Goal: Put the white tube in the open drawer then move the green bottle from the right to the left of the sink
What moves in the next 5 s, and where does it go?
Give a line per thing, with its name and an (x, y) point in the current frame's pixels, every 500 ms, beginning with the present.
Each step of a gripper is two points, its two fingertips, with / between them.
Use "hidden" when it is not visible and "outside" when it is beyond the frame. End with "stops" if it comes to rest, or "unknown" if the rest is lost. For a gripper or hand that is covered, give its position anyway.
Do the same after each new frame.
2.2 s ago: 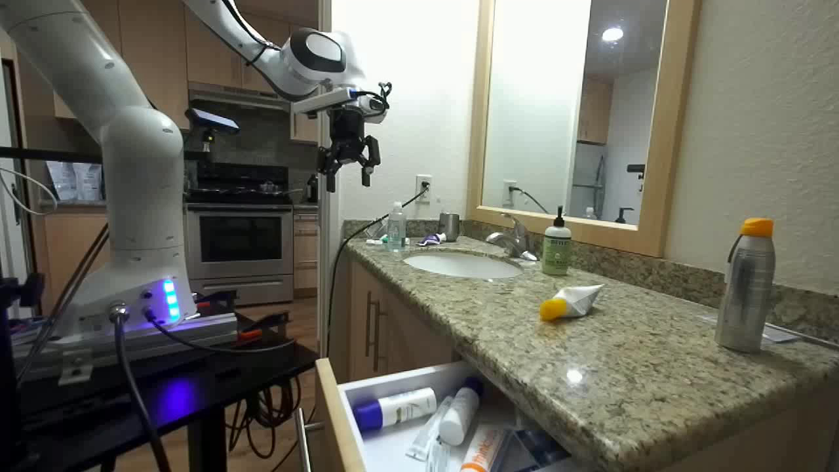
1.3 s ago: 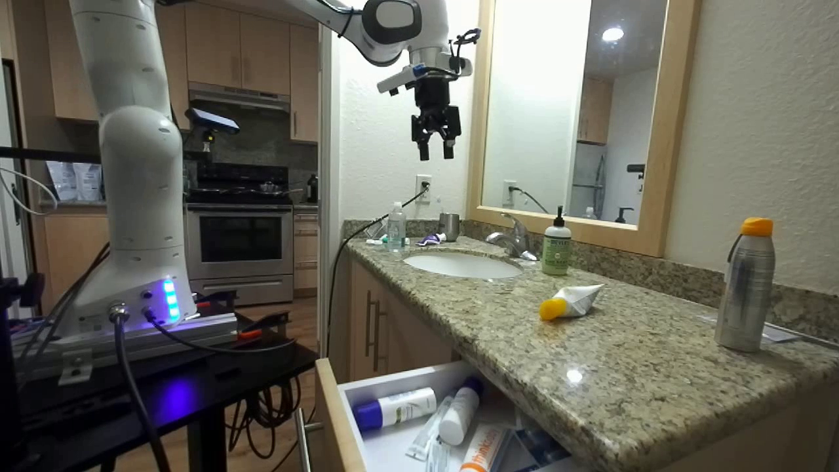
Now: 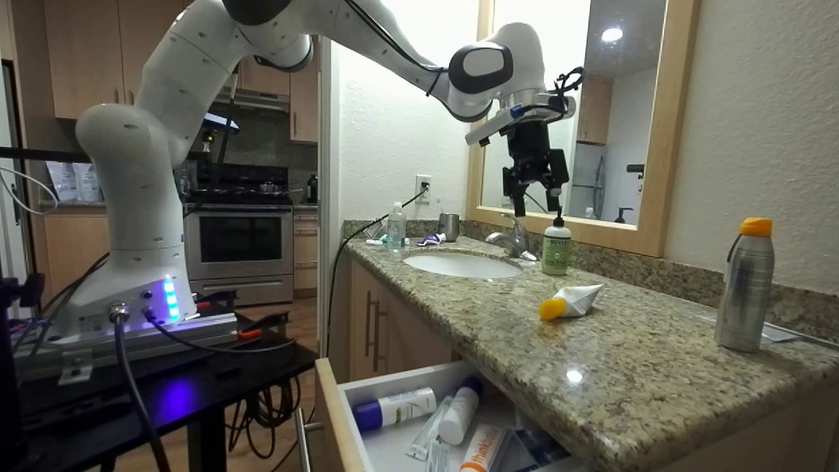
white tube with yellow cap: (572, 302) (572, 302) (572, 302) (572, 302) (572, 302) (571, 302) (570, 290) (569, 244) (558, 181) (529, 163) (493, 199)
gripper: (555, 212)/(523, 218) (564, 270)/(532, 269) (563, 267)/(533, 267) (580, 276)/(549, 278) (577, 279)/(542, 280) (585, 310)/(552, 312) (567, 311)/(552, 312) (572, 259)/(556, 259) (583, 174)/(561, 182) (556, 149)/(523, 162) (523, 197)/(486, 207)

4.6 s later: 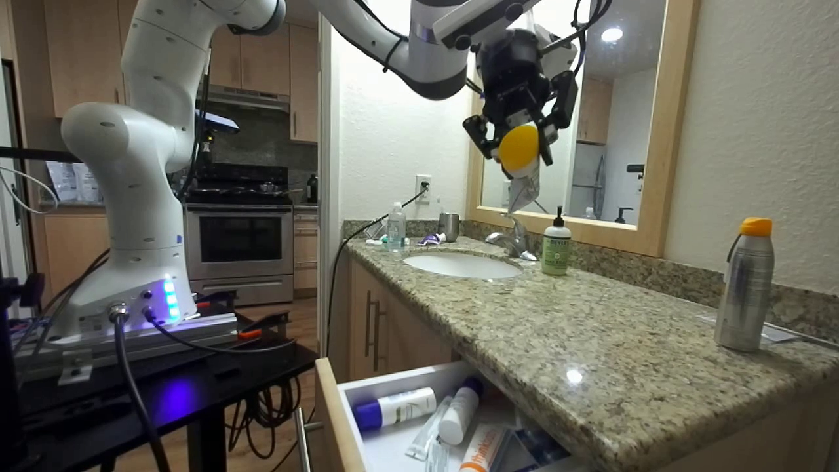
white tube with yellow cap: (520, 165) (487, 207) (455, 240) (421, 338) (386, 435) (377, 444) stops
gripper: (550, 159)/(516, 172) (519, 202)/(481, 212) (486, 231)/(447, 238) (466, 266)/(428, 268) (492, 298)/(428, 300) (510, 237)/(457, 240) (504, 203)/(468, 205) (495, 209)/(463, 209) (474, 193)/(452, 186) (471, 183)/(451, 178) (447, 189)/(441, 176)

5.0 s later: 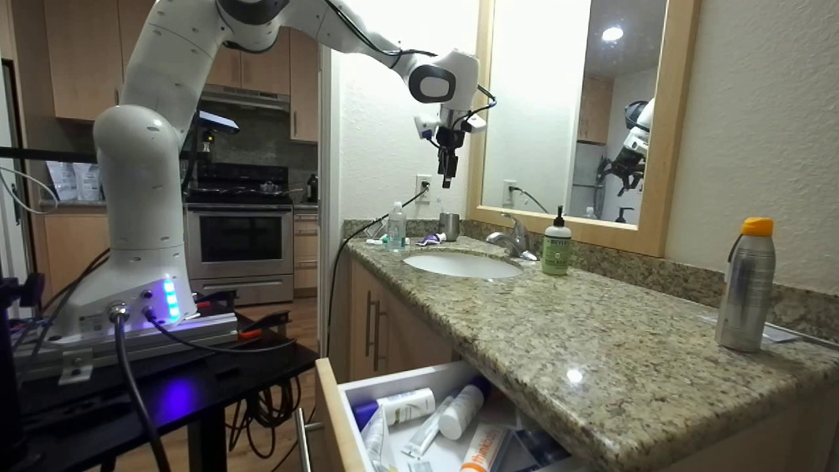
gripper: (447, 189)/(441, 176) (481, 168)/(479, 152) (504, 180)/(504, 163) (501, 200)/(502, 182) (502, 196)/(503, 176) (514, 213)/(515, 193) (509, 211)/(510, 191) (506, 210)/(507, 190) (505, 218)/(507, 200) (503, 235)/(508, 221) (510, 228)/(516, 219)

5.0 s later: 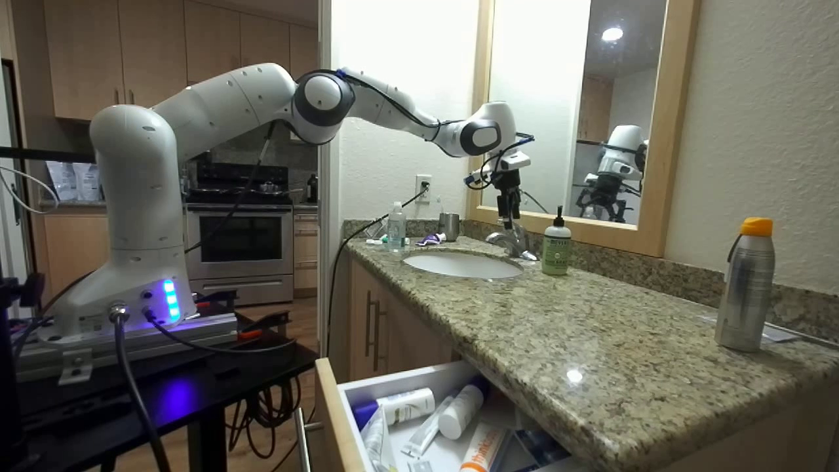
gripper: (510, 228)/(516, 219) (543, 179)/(547, 172) (539, 190)/(547, 190) (539, 195)/(541, 196) (536, 184)/(536, 185) (529, 193)/(521, 199) (533, 184)/(529, 192) (531, 187)/(523, 194) (527, 197)/(509, 202) (519, 192)/(507, 200) (513, 195)/(503, 202)

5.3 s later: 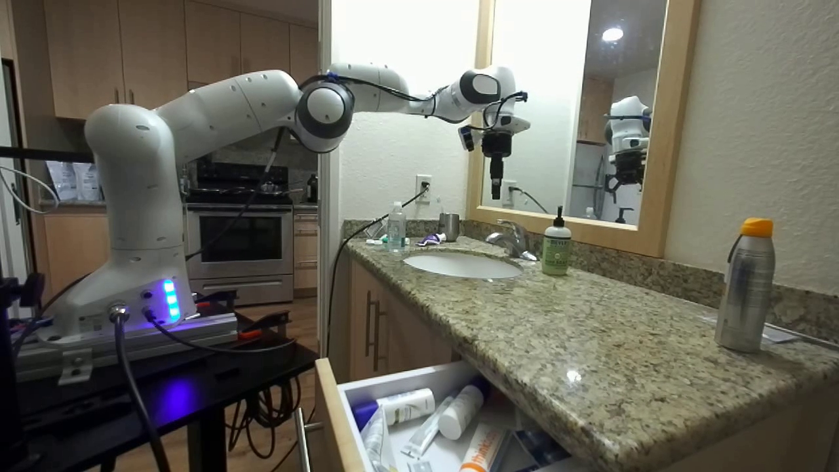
gripper: (497, 195)/(496, 200) (495, 194)/(496, 198) (495, 194)/(496, 198) (506, 201)/(498, 204) (525, 201)/(516, 204) (525, 198)/(523, 199) (518, 218)/(529, 214) (528, 193)/(547, 183) (523, 197)/(549, 188) (527, 208)/(559, 199) (539, 201)/(572, 190)

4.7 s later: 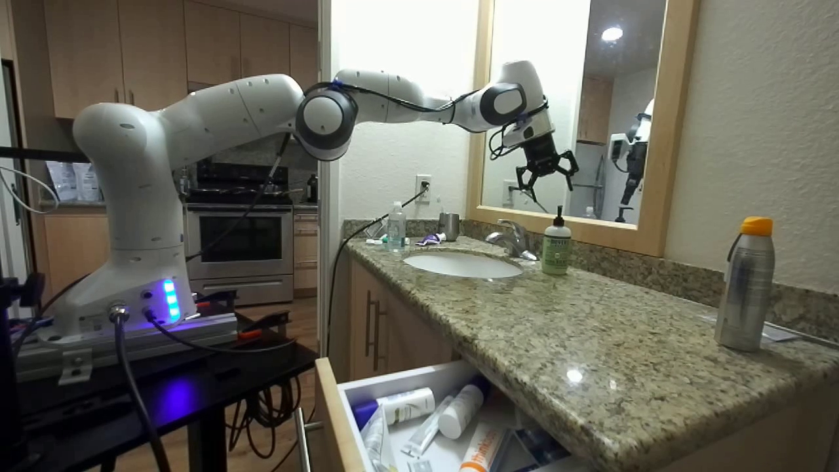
green pump bottle: (556, 248) (556, 248) (556, 248) (556, 248) (554, 247) (551, 240) (537, 209) (504, 185) (472, 161) (456, 167) (459, 176)
gripper: (536, 203)/(568, 192) (539, 202)/(572, 191) (531, 222)/(565, 215) (542, 220)/(563, 215) (555, 217)/(558, 216) (554, 217)/(558, 216) (543, 179)/(546, 178) (508, 148)/(510, 147) (478, 134)/(480, 133) (461, 142)/(463, 141) (462, 146)/(464, 145)

